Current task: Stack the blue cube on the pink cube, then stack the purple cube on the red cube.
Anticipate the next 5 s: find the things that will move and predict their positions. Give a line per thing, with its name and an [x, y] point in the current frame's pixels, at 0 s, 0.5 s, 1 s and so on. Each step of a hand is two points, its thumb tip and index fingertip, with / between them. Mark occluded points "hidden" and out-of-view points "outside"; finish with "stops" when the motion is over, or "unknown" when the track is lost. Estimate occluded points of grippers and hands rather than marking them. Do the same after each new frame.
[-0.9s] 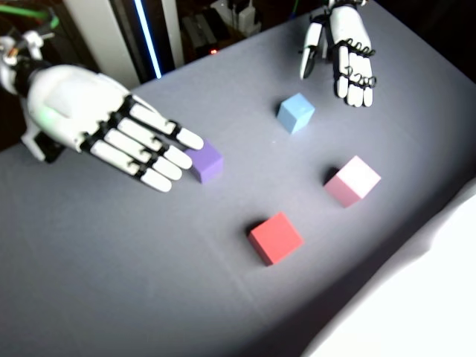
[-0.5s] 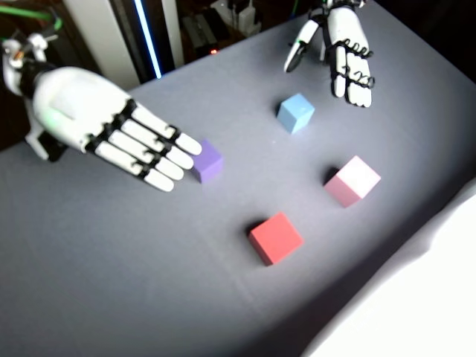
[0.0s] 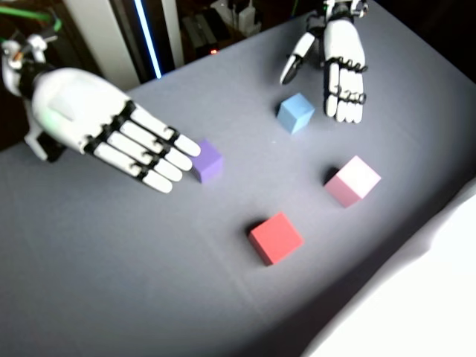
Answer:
blue cube: [296, 113] [296, 113] [296, 113] [303, 113] [338, 118] [370, 138] [369, 155] [364, 160] [366, 168] stops
left robot hand: [151, 126]/[199, 152] [151, 126]/[198, 153] [151, 127]/[197, 154] [152, 127]/[197, 155] [153, 128]/[197, 156] [154, 129]/[198, 156] [155, 130]/[197, 158] [156, 131]/[197, 158] [156, 131]/[197, 158] [167, 136]/[212, 159] [177, 142]/[226, 161]
right robot hand: [283, 83]/[330, 115] [278, 97]/[310, 135] [281, 102]/[302, 133] [290, 103]/[304, 132] [322, 105]/[341, 139] [351, 128]/[377, 161] [349, 148]/[376, 179] [343, 153]/[370, 184] [337, 155]/[379, 195] [336, 124]/[381, 151] [335, 94]/[384, 107]

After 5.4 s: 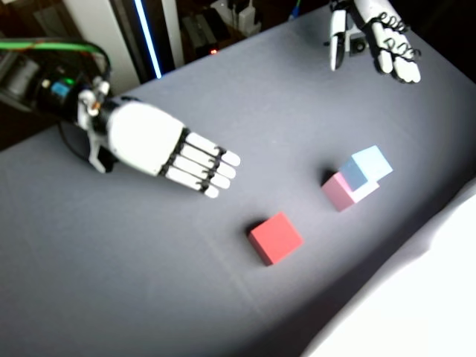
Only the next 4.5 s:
purple cube: hidden [207, 158] hidden hidden hidden [295, 228] [294, 227] [291, 226] stops
left robot hand: [185, 147]/[238, 162] [193, 152]/[228, 165] [235, 160]/[271, 170] [278, 202]/[312, 221] [275, 217]/[309, 239] [274, 214]/[329, 254] [274, 211]/[330, 248] [262, 209]/[323, 246] [241, 193]/[306, 226] [193, 135]/[263, 154]
right robot hand: [334, 69]/[387, 71] [329, 66]/[385, 70] [331, 65]/[385, 70] [331, 70]/[384, 75] [329, 71]/[381, 78] [328, 71]/[380, 78] [329, 71]/[382, 77] [329, 71]/[382, 77] [328, 68]/[381, 73] [323, 59]/[380, 60]

